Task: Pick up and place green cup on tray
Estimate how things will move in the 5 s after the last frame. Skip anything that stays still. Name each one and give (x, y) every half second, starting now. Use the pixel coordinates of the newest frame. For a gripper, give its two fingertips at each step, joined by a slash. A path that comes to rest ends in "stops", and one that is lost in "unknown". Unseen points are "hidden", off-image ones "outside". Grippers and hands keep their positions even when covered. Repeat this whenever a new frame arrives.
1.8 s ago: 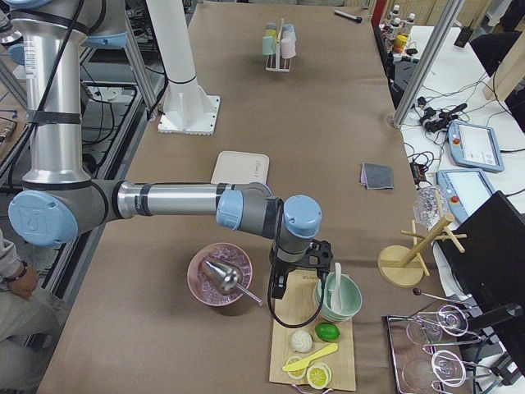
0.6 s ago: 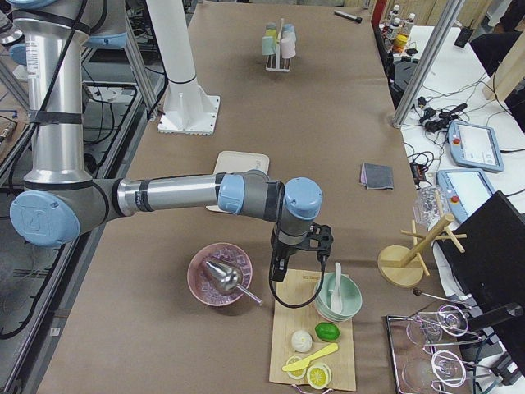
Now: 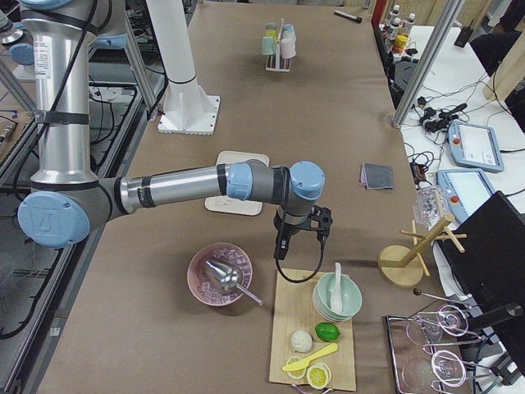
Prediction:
robot's left gripper: outside outside outside outside/(301, 4) outside/(297, 7) (299, 1)/(295, 8) (297, 8)/(290, 17) (291, 21)/(282, 31) (284, 29)/(273, 38) (279, 36)/(267, 45) (272, 40)/(258, 49)
robot's right gripper: (282, 229)/(278, 256) (281, 213)/(275, 237) (275, 200)/(269, 222) (262, 200)/(258, 222) (255, 199)/(250, 221) (251, 197)/(246, 217) (249, 198)/(244, 217) (245, 200)/(241, 218) (243, 203)/(239, 220) (240, 206)/(237, 222) (238, 212)/(236, 222)

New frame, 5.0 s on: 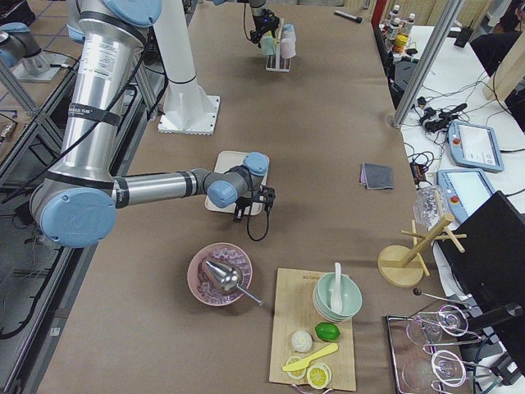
cream rectangular tray: (237, 183) (237, 183) (237, 183) (237, 183) (237, 183) (239, 183) (244, 183) (251, 176) (260, 165) (269, 154) (270, 141)
robot's left gripper: (272, 40)/(258, 49) (269, 44)/(255, 52) (265, 49)/(250, 55) (264, 50)/(250, 54) (264, 50)/(250, 51) (263, 47)/(250, 47) (265, 48)/(253, 45) (267, 50)/(257, 45) (271, 50)/(260, 45) stops
robot's right gripper: (238, 213)/(236, 222) (238, 214)/(236, 221) (238, 215)/(237, 219) (237, 216)/(237, 218) (238, 215)/(237, 216) (238, 213)/(238, 214) (242, 211)/(242, 212) (247, 208)/(247, 209) (253, 203)/(253, 204) (266, 184)/(266, 185) (269, 165)/(269, 167)

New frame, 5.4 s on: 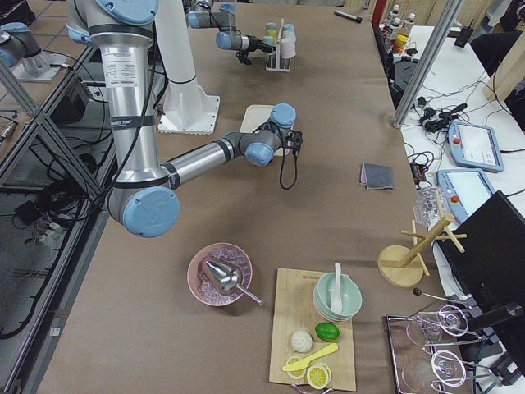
cream rectangular tray: (266, 130) (264, 116) (266, 107) stops
robot's right gripper: (267, 153)/(266, 154) (267, 139)/(267, 140) (271, 130)/(271, 131) (276, 125)/(276, 126) (274, 124)/(274, 125) (272, 124)/(272, 125) (278, 120)/(277, 131) (287, 123)/(287, 141) (302, 143)/(308, 163) (300, 172)/(308, 194) (284, 186)/(291, 208)

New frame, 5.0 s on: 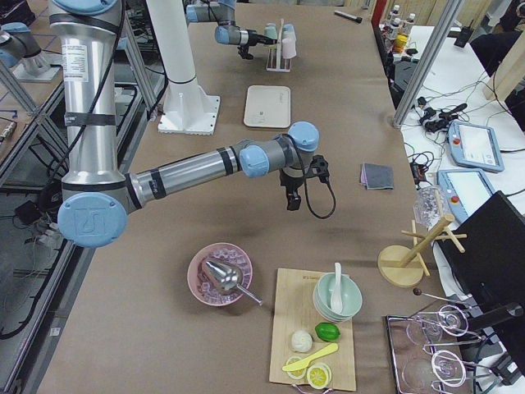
light green cup: (271, 37) (270, 33) (269, 31) (269, 36) (268, 41) (268, 48) (267, 58) (266, 67) (270, 76) (273, 84) (276, 93)
robot's left gripper: (276, 43)/(270, 41) (276, 38)/(269, 36) (275, 34)/(268, 33) (275, 37)/(268, 39) (276, 43)/(269, 48) (276, 49)/(268, 58) (274, 57)/(266, 67) (272, 67)/(265, 77) (275, 77)/(269, 87) (280, 85)/(274, 95) (282, 93)/(277, 103)
robot's right gripper: (284, 187)/(290, 209) (281, 210)/(286, 234) (274, 238)/(277, 266) (271, 264)/(273, 294) (275, 257)/(273, 287) (273, 259)/(271, 289) (264, 265)/(261, 295) (258, 269)/(253, 299) (255, 272)/(250, 302) stops

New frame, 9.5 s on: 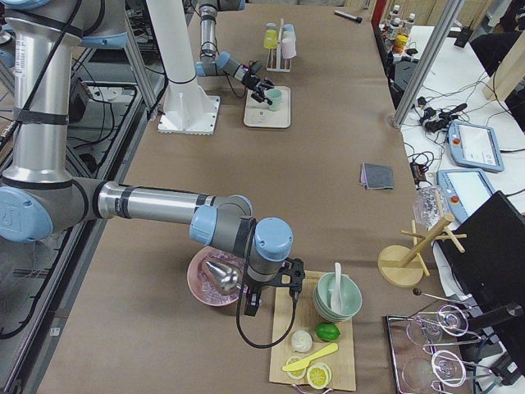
robot's left gripper: (278, 96)/(272, 105) (278, 95)/(270, 105) (278, 91)/(270, 100) (280, 83)/(272, 92) (287, 71)/(278, 80) (309, 56)/(300, 65) (336, 27)/(329, 35) (337, 8)/(334, 13) outside outside outside

